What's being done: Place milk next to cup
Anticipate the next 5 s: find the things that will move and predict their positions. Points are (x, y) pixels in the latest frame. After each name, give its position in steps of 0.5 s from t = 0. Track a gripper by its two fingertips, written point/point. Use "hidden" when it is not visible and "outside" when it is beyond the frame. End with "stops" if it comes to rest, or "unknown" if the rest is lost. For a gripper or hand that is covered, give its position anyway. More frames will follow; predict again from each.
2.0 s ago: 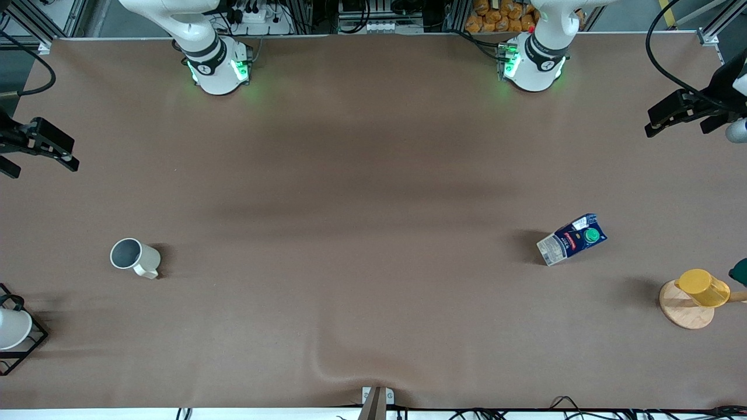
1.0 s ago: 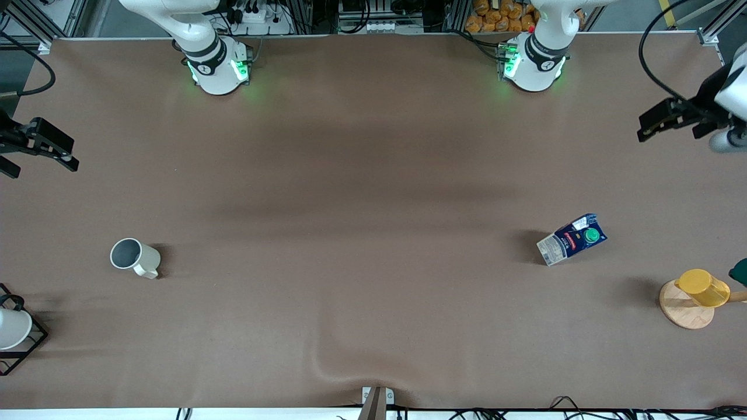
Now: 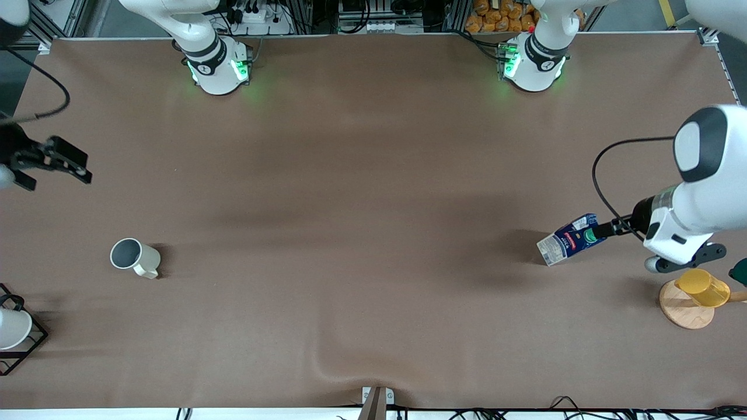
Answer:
white mug: (135, 258) (135, 258) (135, 258) (135, 258) (135, 258) (133, 258) (140, 257) (199, 243) (289, 222) (341, 205) (363, 198)
robot's left gripper: (597, 233)/(634, 223) (586, 241)/(618, 229) (581, 239)/(613, 227) (579, 238)/(611, 227) (576, 239)/(605, 229) (579, 239)/(599, 230) (582, 240)/(596, 234) (585, 233)/(600, 228) (584, 230)/(599, 224) stops
robot's right gripper: (37, 187)/(89, 180) (94, 245)/(136, 239) (101, 263)/(139, 255) (117, 261)/(149, 255) (127, 254)/(145, 250) (132, 251)/(138, 250) (143, 251)/(144, 250) (200, 238)/(201, 238) (310, 209)/(311, 209) (362, 195)/(363, 195) (368, 194)/(369, 194)

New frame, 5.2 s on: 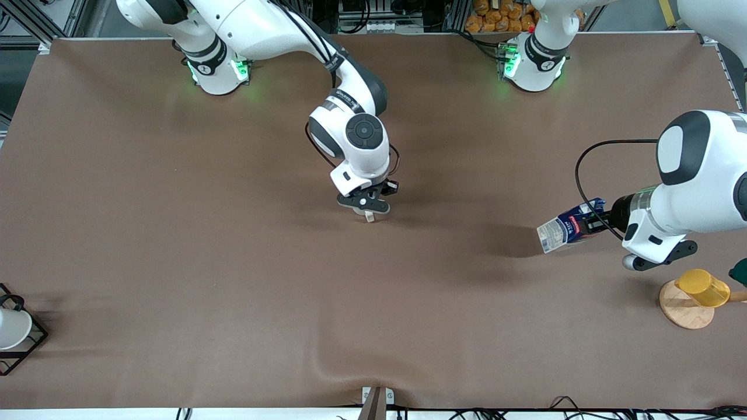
blue and white milk carton: (574, 226) (567, 222) (524, 202) hidden hidden (375, 139) (367, 142) (366, 147) (366, 151) stops
robot's left gripper: (582, 225)/(598, 219) (577, 224)/(594, 219) (525, 200)/(543, 197) (453, 163)/(470, 161) (396, 138)/(411, 135) (362, 131)/(377, 128) (358, 134)/(373, 133) (361, 140)/(376, 140) (359, 147)/(375, 146) (359, 151)/(374, 150) (359, 153)/(376, 152)
robot's right gripper: (371, 194)/(375, 195) (350, 197)/(377, 203) (302, 213)/(338, 222) (239, 241)/(277, 249) (168, 254)/(209, 259) (84, 250)/(129, 253) (17, 200)/(72, 200) outside/(43, 168) outside/(58, 158) (14, 180)/(69, 177) (13, 181)/(68, 177)

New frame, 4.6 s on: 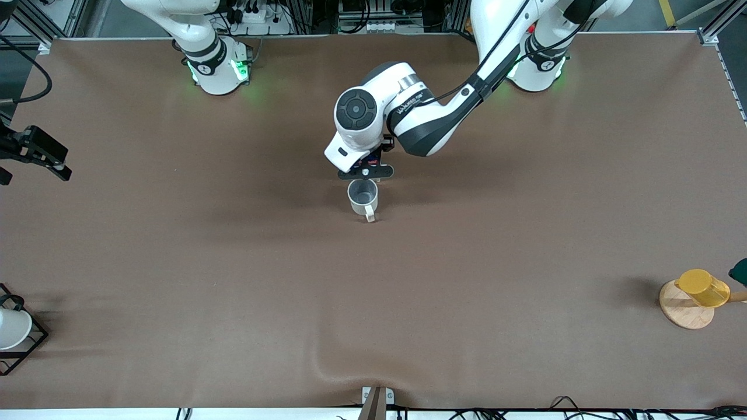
robot's left gripper: (359, 151)/(375, 150) (357, 153)/(377, 151) (345, 150)/(379, 148) (371, 140)/(410, 136) (527, 173)/(572, 163) (566, 186)/(610, 176) (604, 171)/(652, 162) (646, 161)/(695, 155) (644, 158)/(693, 153) (636, 149)/(684, 145) (633, 144)/(681, 140)

